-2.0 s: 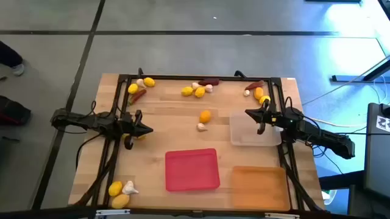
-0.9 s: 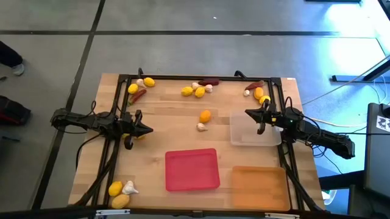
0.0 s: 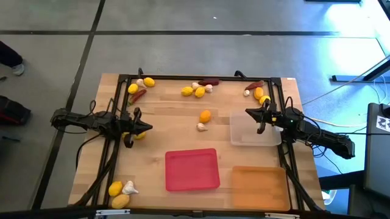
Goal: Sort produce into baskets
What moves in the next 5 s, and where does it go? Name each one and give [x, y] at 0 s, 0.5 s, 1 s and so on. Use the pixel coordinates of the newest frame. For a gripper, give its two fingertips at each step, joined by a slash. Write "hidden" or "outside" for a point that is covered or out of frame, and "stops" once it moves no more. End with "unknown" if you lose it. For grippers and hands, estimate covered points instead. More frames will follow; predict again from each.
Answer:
orange mango: [205, 116] [205, 116] [205, 116] [205, 116] [205, 116] [205, 116] [205, 116] [205, 116] [206, 115] [209, 113] [214, 112]
robot's left gripper: [152, 126]/[152, 127] [150, 114]/[150, 115] [149, 110]/[149, 110] stops
robot's right gripper: [246, 111]/[246, 110] [247, 107]/[247, 107] [247, 106]/[247, 106] [241, 100]/[241, 100] [225, 96]/[225, 95] [214, 111]/[215, 101] [208, 120]/[207, 106] [208, 122]/[206, 109] [207, 122]/[204, 112] [206, 120]/[206, 113] [217, 113]/[217, 106]

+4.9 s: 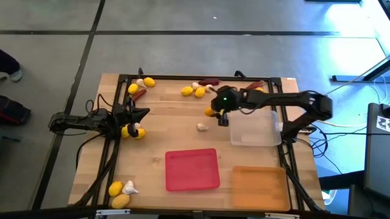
orange mango: [211, 111] [228, 115] [238, 120] [240, 121] stops
robot's right gripper: [212, 114]/[212, 107] [235, 118]/[236, 111] [238, 124]/[240, 118] [239, 125]/[242, 118] [239, 126]/[243, 117] [246, 113]/[250, 104] [257, 100]/[263, 93] [260, 98]/[266, 92] [261, 101]/[269, 94] [261, 103]/[269, 96] [262, 103]/[268, 98]

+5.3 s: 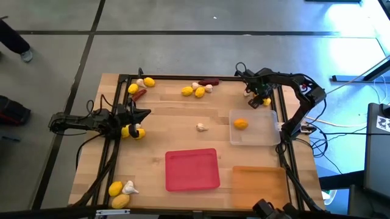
yellow lemon: [266, 100] [265, 96] [261, 96] [254, 109] [254, 117] [253, 123] [253, 127] [255, 131] [258, 136] stops
robot's right gripper: [263, 102]/[267, 99] [262, 97]/[266, 93] [255, 100]/[258, 97] [250, 113]/[253, 109] [253, 125]/[256, 120] [252, 124]/[255, 120] [249, 124]/[253, 119] [251, 116]/[258, 108] [256, 97]/[265, 90] [256, 91]/[266, 86] [254, 93]/[264, 89]

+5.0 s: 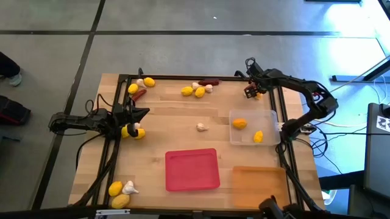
orange mango: [258, 93] [258, 93] [258, 93] [255, 91] [252, 97] [251, 111] [251, 118] [251, 122] stops
robot's right gripper: [254, 93]/[264, 89] [254, 95]/[264, 91] [254, 96]/[260, 94] [253, 93]/[259, 91] [252, 106]/[257, 102] [251, 121]/[256, 116] [252, 126]/[258, 122] [251, 128]/[257, 123] [249, 124]/[256, 117] [237, 113]/[244, 105] [228, 107]/[233, 98]

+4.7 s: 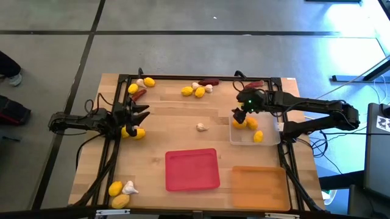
robot's left gripper: [149, 107]/[149, 112] [155, 108]/[156, 113] [163, 116]/[163, 122] [161, 117]/[161, 127] [153, 126]/[154, 134] [144, 128]/[146, 136] [137, 131]/[140, 138] [136, 131]/[139, 139] [138, 131]/[139, 139] [139, 132]/[140, 138] [150, 133]/[151, 138]
robot's right gripper: [232, 110]/[238, 102] [227, 107]/[233, 98] [226, 107]/[231, 98] [226, 108]/[231, 99] [226, 109]/[231, 100] [227, 110]/[232, 101] [228, 110]/[233, 101] [229, 111]/[234, 102] stops

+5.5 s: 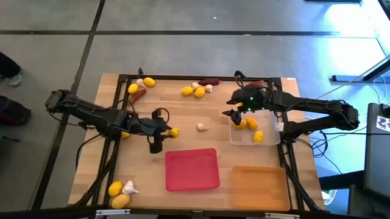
yellow lemon: [173, 132] [185, 127] [194, 125] [199, 123] [199, 123] [200, 121] [210, 118] [234, 113] [249, 114] [247, 119] [244, 123]
robot's left gripper: [173, 130]/[173, 136] [187, 122]/[187, 128] [195, 122]/[196, 128] [196, 121]/[197, 128] [196, 121]/[197, 127] [196, 121]/[196, 128] [188, 121]/[189, 132] stops
robot's right gripper: [223, 113]/[226, 104] [214, 116]/[214, 106] [204, 126]/[202, 114] [197, 129]/[196, 117] [196, 126]/[196, 120] [197, 126]/[196, 118] [205, 122]/[205, 114] [235, 115]/[238, 108] [248, 115]/[252, 109] [244, 128]/[247, 122] [243, 128]/[246, 123]

